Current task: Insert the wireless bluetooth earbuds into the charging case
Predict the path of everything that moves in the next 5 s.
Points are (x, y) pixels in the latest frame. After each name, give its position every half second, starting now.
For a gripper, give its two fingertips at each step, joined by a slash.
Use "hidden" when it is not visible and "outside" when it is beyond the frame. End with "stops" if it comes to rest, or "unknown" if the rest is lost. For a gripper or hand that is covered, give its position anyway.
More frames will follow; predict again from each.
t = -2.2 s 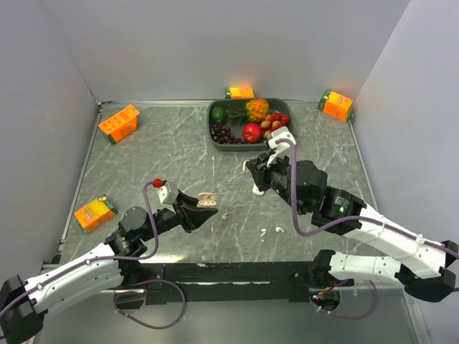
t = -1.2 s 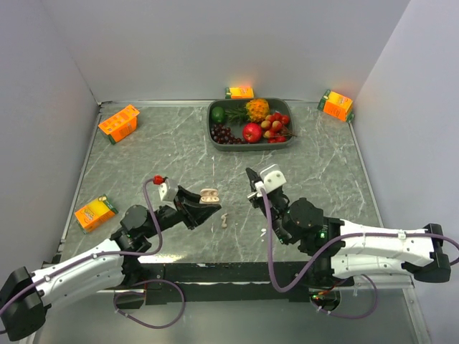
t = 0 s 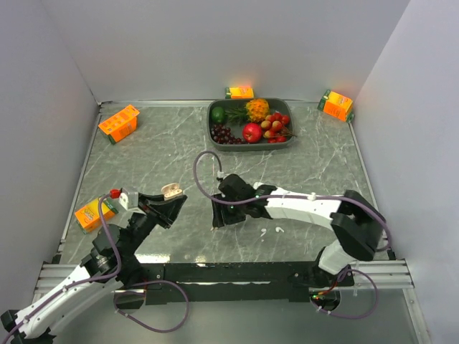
beige earbud: (214, 227) (214, 227) (214, 227) (214, 227) (214, 227) (219, 227) (219, 227) (220, 228) (220, 228) (219, 228) (225, 223)
robot's right gripper: (214, 225)/(225, 222) (211, 226)/(222, 224) (213, 225)/(222, 224) (215, 225)/(221, 224) (216, 224)/(216, 224) (220, 212)/(225, 210) (217, 226)/(226, 221) (214, 228)/(221, 223) (216, 228)/(220, 225) (217, 226)/(217, 226) (223, 223)/(223, 223)

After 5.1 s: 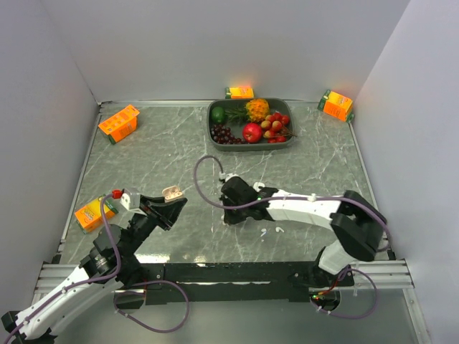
beige charging case: (172, 193) (173, 193) (174, 193) (174, 193) (175, 194) (177, 194) (184, 193) (191, 193) (213, 193) (218, 195) (217, 193)
beige earbud: (225, 222) (232, 213) (239, 204) (243, 198) (243, 198) (243, 194) (241, 179) (240, 166) (232, 177) (228, 183) (220, 189)
robot's left gripper: (181, 195)/(186, 198) (183, 195)/(187, 197) (183, 195)/(187, 197) (183, 195)/(187, 197) (184, 196)/(188, 199) (184, 196)/(188, 199) (185, 196)/(189, 199) (199, 195)/(203, 199) (222, 196)/(225, 201) (228, 196)/(229, 203) (229, 195)/(231, 202)
robot's right gripper: (226, 220)/(226, 220) (240, 193)/(240, 193) (232, 198)/(249, 197) (234, 194)/(247, 192) (238, 198)/(247, 197) (242, 197)/(243, 196) (243, 190)/(245, 190) (240, 166)/(241, 165) (230, 176)/(232, 175) (226, 182)/(228, 181) (218, 188)/(219, 187)

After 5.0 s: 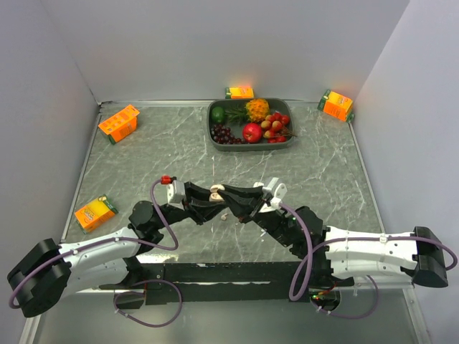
beige charging case: (217, 193) (219, 193) (219, 193) (219, 193) (216, 192) (209, 189) (199, 180) (194, 169) (203, 177) (212, 184) (215, 182)
beige earbud: (220, 188) (217, 191) (217, 192) (217, 192) (224, 186) (238, 176) (235, 165) (212, 163) (217, 170) (221, 176) (218, 179)
robot's left gripper: (229, 195)/(230, 202) (229, 196)/(231, 202) (230, 197)/(232, 203) (230, 197)/(232, 203) (229, 196)/(231, 203) (221, 190)/(224, 196) (204, 184)/(208, 187) (200, 167)/(205, 168) (207, 172)/(211, 176) (221, 183)/(225, 189) (225, 180)/(228, 186)
robot's right gripper: (219, 188)/(220, 186) (215, 192)/(216, 190) (214, 193)/(215, 191) (214, 193)/(215, 191) (215, 193)/(217, 191) (231, 183)/(233, 182) (239, 165)/(241, 164) (211, 158)/(212, 156) (224, 159)/(225, 157) (218, 177)/(220, 175) (217, 178)/(219, 177)

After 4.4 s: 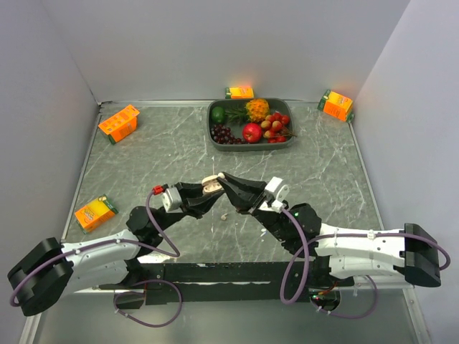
beige charging case: (212, 184) (215, 182) (217, 181) (218, 182) (218, 183) (218, 183) (218, 183) (219, 183) (216, 183) (191, 180) (169, 177)
beige earbud: (221, 176) (219, 179) (217, 181) (216, 182) (214, 183) (215, 184) (216, 185) (216, 187) (218, 196) (223, 240) (227, 277)
robot's left gripper: (220, 183)/(224, 190) (224, 180)/(228, 186) (226, 180)/(229, 187) (225, 180)/(228, 186) (227, 183)/(230, 190) (227, 183)/(230, 190) (227, 183)/(230, 190) (227, 184)/(231, 190) (228, 184)/(232, 190) (210, 177)/(215, 182) (175, 176)/(181, 177)
robot's right gripper: (219, 175)/(220, 173) (218, 178)/(219, 176) (214, 181)/(215, 179) (214, 180)/(215, 179) (213, 182)/(214, 181) (213, 183)/(215, 181) (213, 185)/(216, 181) (210, 189)/(216, 182) (221, 181)/(230, 170) (253, 163)/(260, 161) (243, 210)/(250, 207)

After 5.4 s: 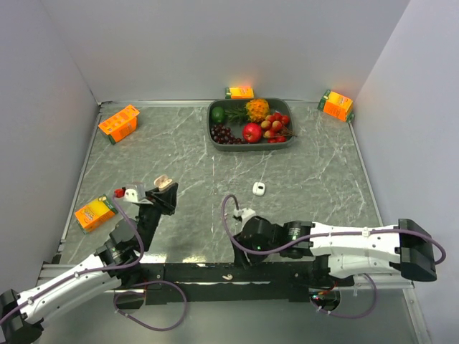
beige charging case: (164, 183) (164, 184) (165, 185) (166, 185) (167, 185) (180, 189) (209, 201) (223, 205) (225, 204) (216, 200) (189, 193)
beige earbud: (227, 277) hidden hidden hidden hidden hidden (245, 228) (245, 228) hidden hidden hidden
robot's left gripper: (170, 182)/(176, 183) (172, 184)/(177, 185) (171, 185)/(177, 185) (171, 185)/(177, 185) (171, 185)/(177, 185) (192, 187)/(197, 191) (221, 199)/(224, 206) (226, 207)/(228, 214) (229, 209)/(230, 216) (225, 202)/(228, 209) (189, 191)/(194, 195)
robot's right gripper: (235, 264)/(247, 256) (230, 276)/(240, 271) (224, 279)/(235, 273) (229, 277)/(233, 275) (235, 270)/(235, 270) (243, 215)/(243, 215) (247, 228)/(247, 228) (253, 217)/(253, 217) (258, 194)/(258, 194) (263, 180)/(263, 180) (242, 198)/(242, 198)

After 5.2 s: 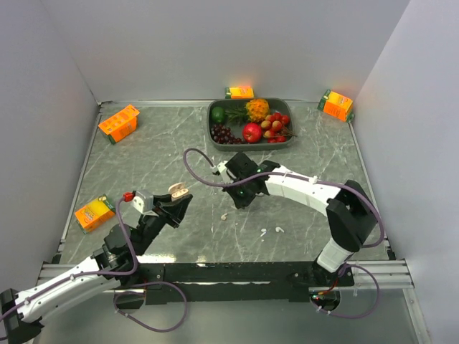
beige earbud: hidden (236, 211) (235, 213) (235, 213) (235, 212) (237, 208) (239, 203) (240, 209) hidden (247, 209) (247, 209)
robot's right gripper: (238, 206)/(238, 206) (236, 212)/(243, 205) (232, 193)/(250, 193) (233, 200)/(243, 207) (235, 211)/(242, 216) (234, 212)/(238, 215) (244, 208)/(245, 208) (242, 204)/(244, 203) (242, 214)/(251, 207) (240, 204)/(254, 202) (246, 207)/(255, 214)

